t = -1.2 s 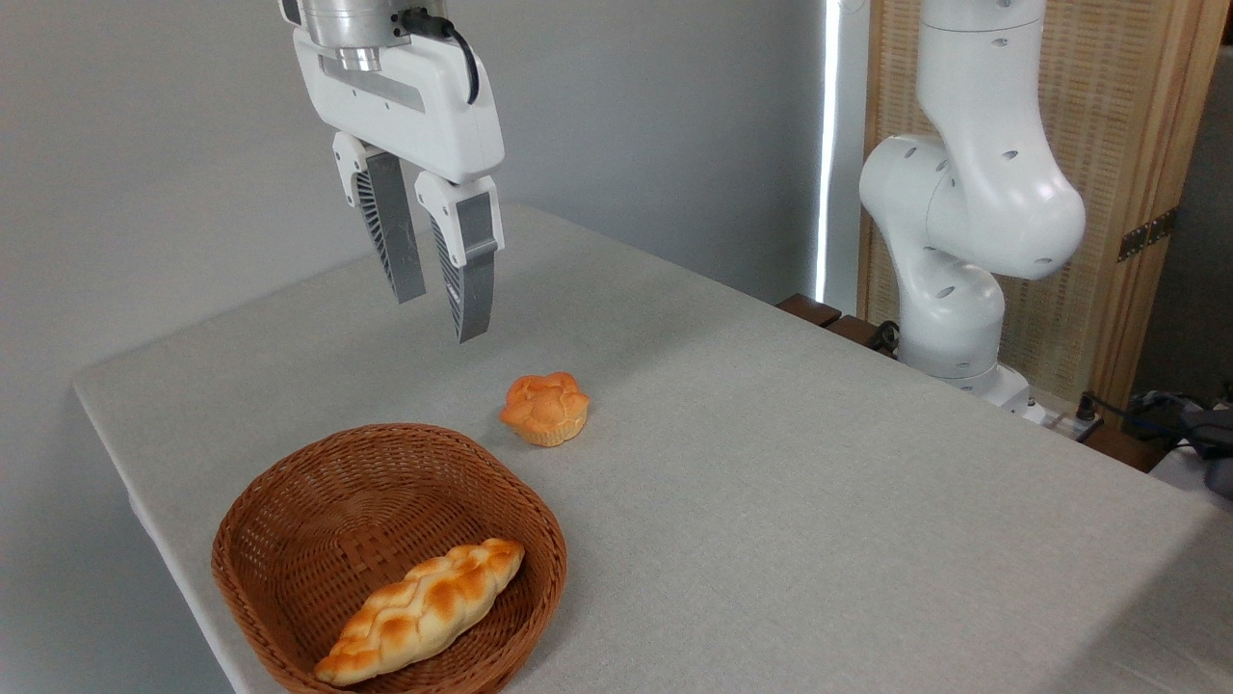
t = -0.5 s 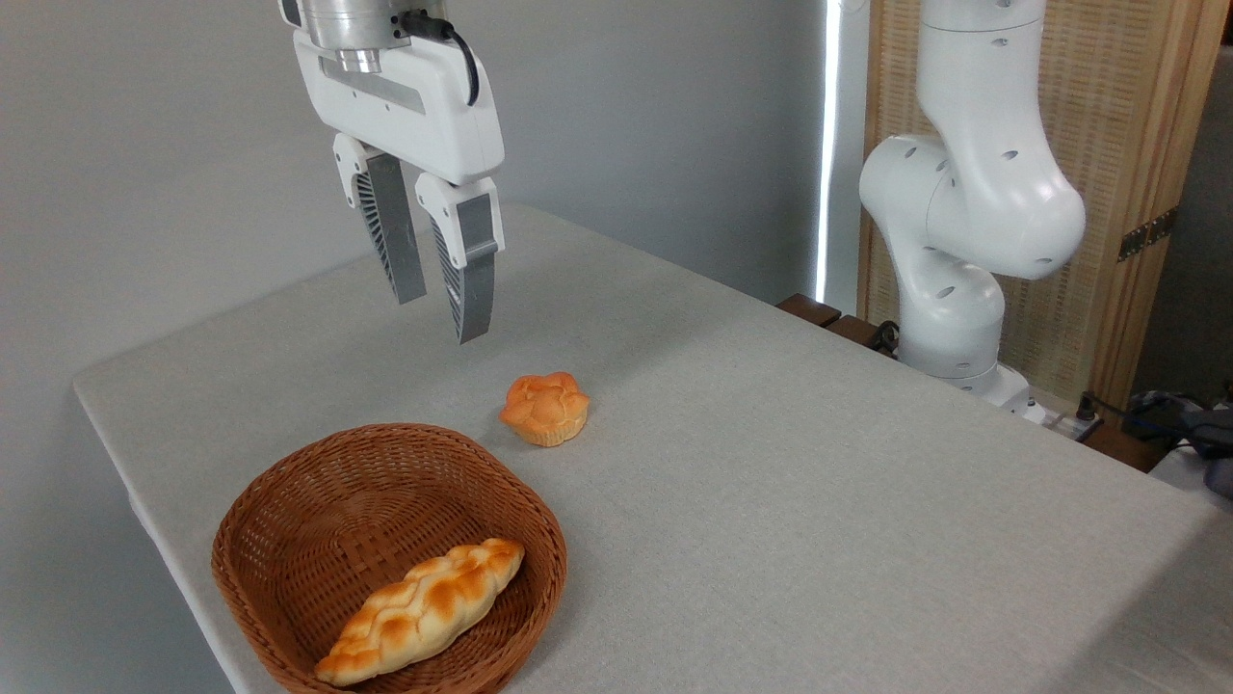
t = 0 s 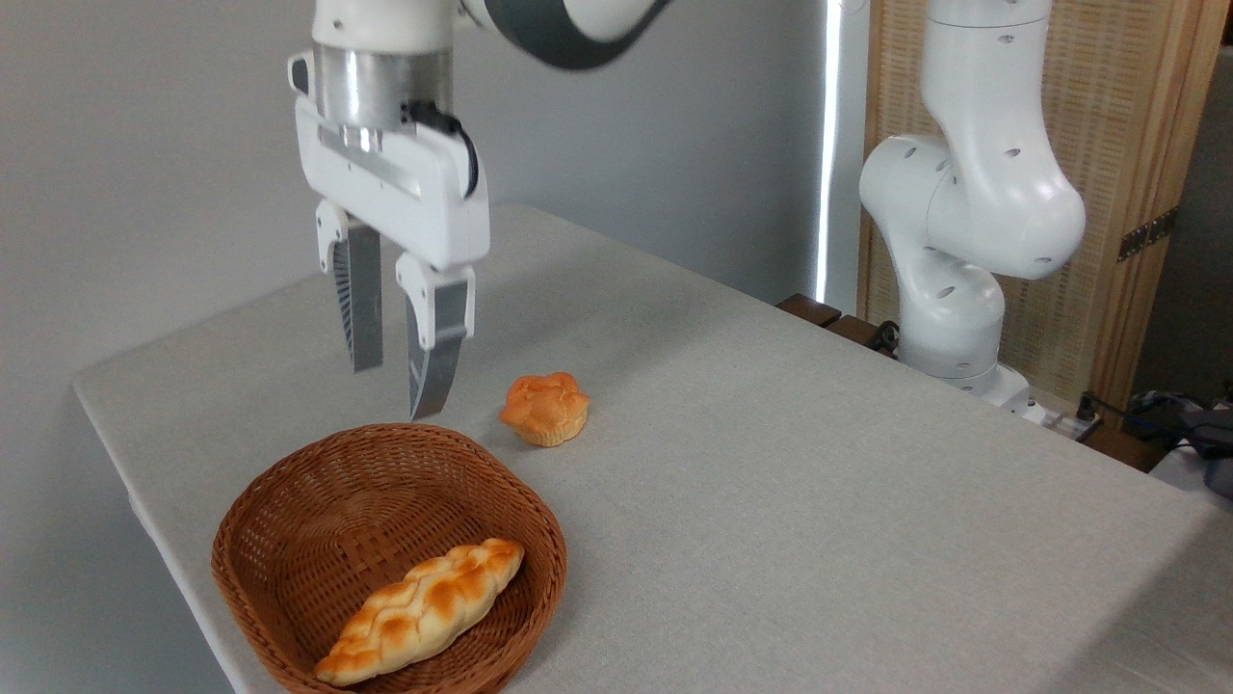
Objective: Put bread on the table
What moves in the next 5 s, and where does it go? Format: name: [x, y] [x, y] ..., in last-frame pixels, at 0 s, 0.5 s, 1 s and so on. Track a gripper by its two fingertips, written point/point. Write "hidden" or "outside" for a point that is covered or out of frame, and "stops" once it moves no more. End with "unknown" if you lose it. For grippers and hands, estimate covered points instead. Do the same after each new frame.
braided golden bread loaf: [420, 611] [420, 611] [420, 611] [420, 611] [420, 611] [418, 611] [410, 609] [392, 539] [500, 418] [559, 406] [598, 424]
robot gripper: [366, 368]/[426, 416] [381, 425]/[446, 475] [397, 483]/[466, 533] [412, 540]/[485, 592] [412, 564]/[481, 616] [409, 578]/[467, 624] [410, 570]/[453, 610] [393, 499]/[433, 533] [497, 386]/[533, 416] [553, 376]/[591, 407] [589, 394]/[632, 427]

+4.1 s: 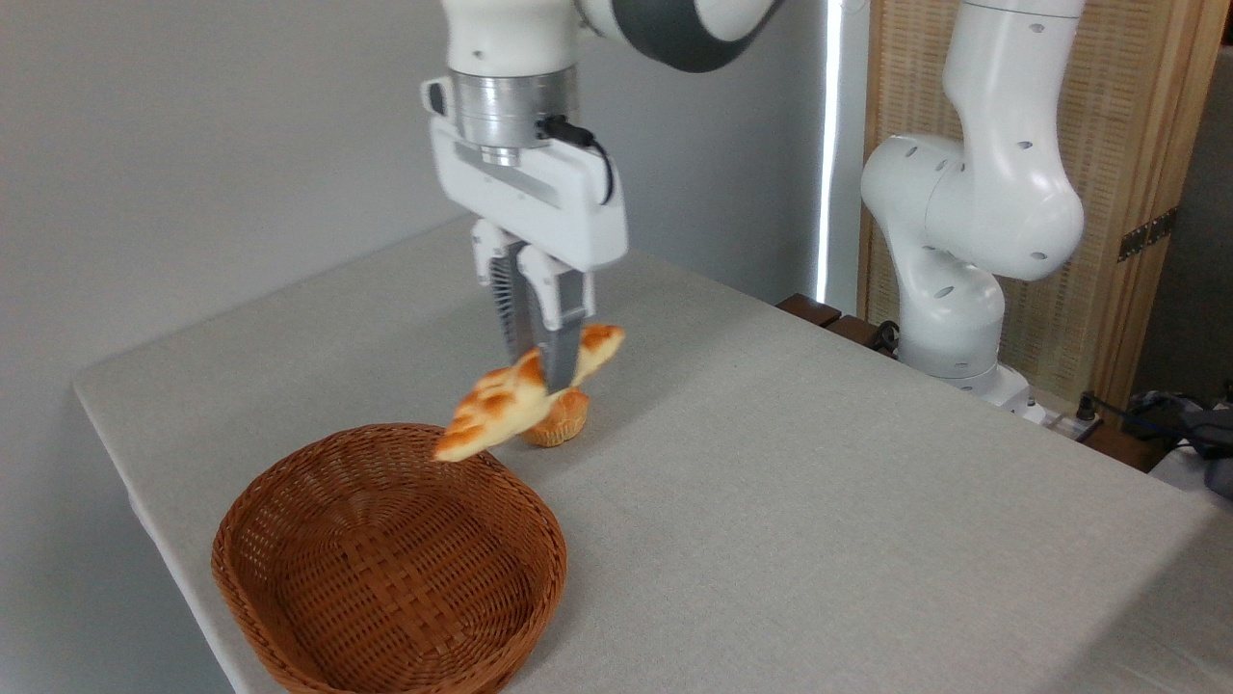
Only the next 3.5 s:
braided golden bread loaf: [528, 391] [567, 409] [606, 427] [645, 445] [659, 462] [670, 476] stops
robot gripper: [524, 362]/[559, 391] [560, 380]/[599, 411] [596, 397]/[640, 431] [632, 414]/[680, 451] [616, 408]/[675, 449] [570, 386]/[637, 430] [462, 345]/[526, 386] [408, 334]/[466, 374]

